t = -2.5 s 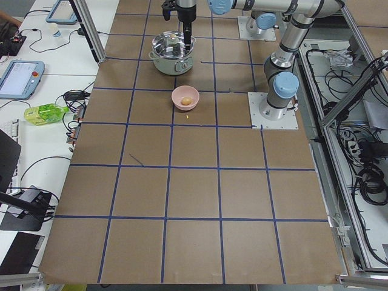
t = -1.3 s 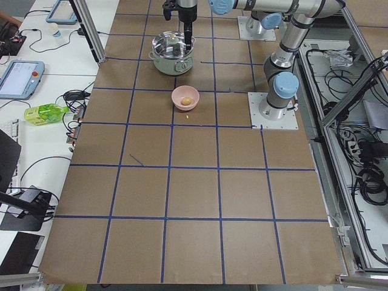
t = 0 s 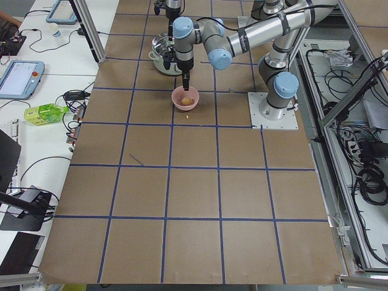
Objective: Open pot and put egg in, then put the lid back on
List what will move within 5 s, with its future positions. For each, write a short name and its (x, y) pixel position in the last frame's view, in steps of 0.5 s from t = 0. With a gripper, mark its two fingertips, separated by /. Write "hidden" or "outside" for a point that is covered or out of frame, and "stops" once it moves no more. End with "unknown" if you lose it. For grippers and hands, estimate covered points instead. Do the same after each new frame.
glass pot lid: (172, 44) (172, 44) (172, 44) (172, 43) (172, 39) (171, 35) (172, 29) (175, 17) (177, 5) hidden hidden
robot's left gripper: (187, 90)/(187, 77) (186, 95)/(186, 82) (187, 97)/(185, 84) (189, 97)/(185, 85) (187, 101)/(183, 89) (188, 102)/(184, 91) (190, 103)/(185, 91) (189, 103)/(185, 92) (189, 103)/(185, 94) (189, 103)/(185, 95) (189, 103)/(186, 97)
robot's right gripper: (171, 42)/(173, 32) (172, 43)/(173, 34) (172, 43)/(173, 36) (172, 43)/(173, 37) (172, 43)/(173, 38) (171, 37)/(172, 32) (172, 26)/(172, 21) (174, 4)/outside outside outside outside

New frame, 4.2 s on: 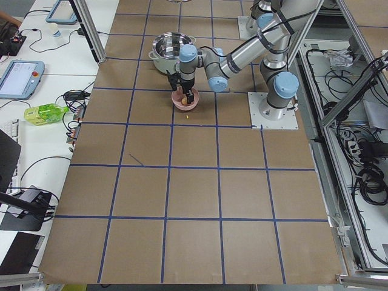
brown egg: (187, 101) (186, 101) (185, 100) (184, 99) (182, 97) (179, 92) (173, 77) (168, 62) (167, 55) (169, 50) hidden
robot's left gripper: (189, 103)/(185, 94) (189, 103)/(185, 95) (188, 102)/(186, 97) (188, 102)/(186, 97) (185, 101)/(182, 95) (182, 97)/(179, 92) (177, 88)/(175, 83) (170, 69)/(168, 63) (168, 50)/(167, 44) (171, 51)/(170, 46) (172, 57)/(172, 52)

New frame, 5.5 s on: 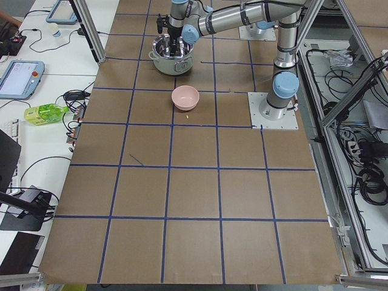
glass pot lid: hidden hidden hidden (171, 28) (171, 33) (171, 38) (172, 42) stops
robot's left gripper: (171, 56)/(171, 48) (168, 52)/(167, 41) (183, 49)/(183, 37) (187, 46)/(186, 34) stops
robot's right gripper: outside outside (172, 2)/outside (171, 23)/(172, 18) (171, 36)/(172, 30) (171, 39)/(173, 34) (171, 41)/(173, 36) stops

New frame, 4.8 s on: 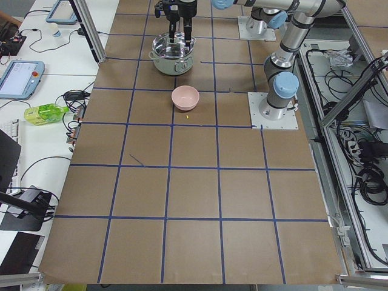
robot's right gripper: (173, 43)/(173, 38) (172, 44)/(172, 39) (173, 44)/(174, 39) (173, 40)/(174, 31) (174, 22)/(176, 13) outside outside stops

